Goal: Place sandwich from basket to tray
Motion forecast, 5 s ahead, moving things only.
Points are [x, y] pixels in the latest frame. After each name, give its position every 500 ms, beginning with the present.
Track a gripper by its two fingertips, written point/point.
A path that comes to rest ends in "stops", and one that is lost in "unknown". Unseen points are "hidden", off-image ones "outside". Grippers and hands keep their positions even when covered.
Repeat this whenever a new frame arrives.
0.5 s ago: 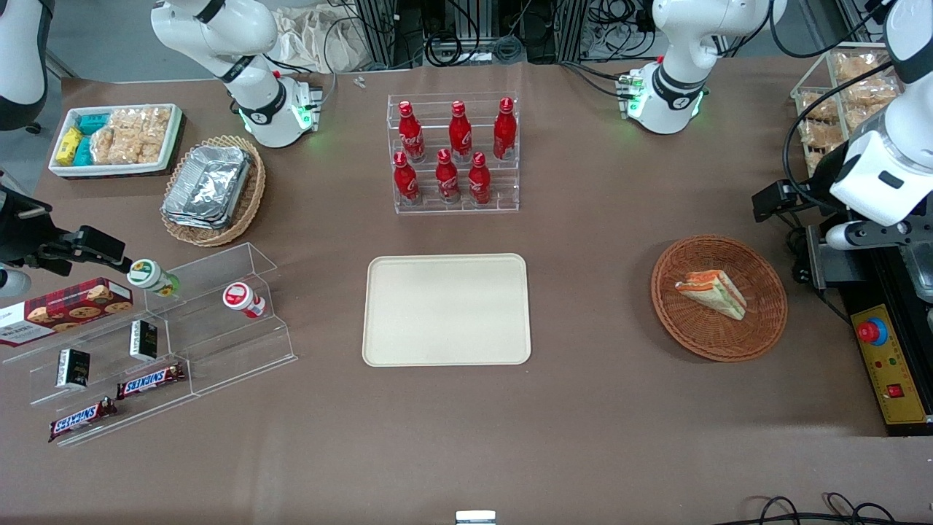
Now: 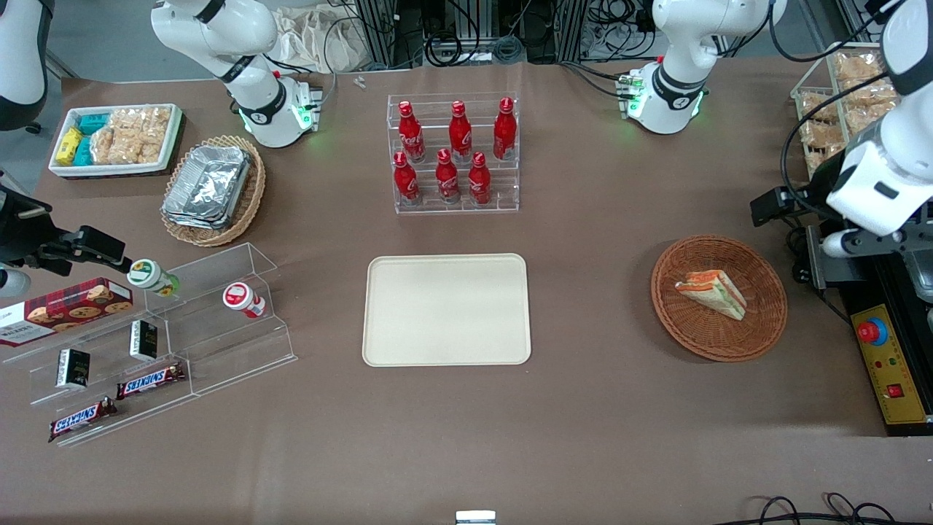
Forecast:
wrapped triangular sandwich: [713, 292] [713, 292] [713, 292] [713, 292] [713, 292] [673, 282] [615, 269] [575, 281] [536, 294] [509, 302] [509, 302]
right gripper: [831, 236]/[843, 248] [789, 261]/[792, 274] [747, 285]/[741, 301] [724, 290]/[714, 306] [722, 287]/[712, 304] [683, 275]/[670, 292] [625, 262]/[608, 276] [586, 278]/[567, 286] [546, 293]/[526, 297] [551, 294]/[534, 295] [650, 265]/[644, 270]

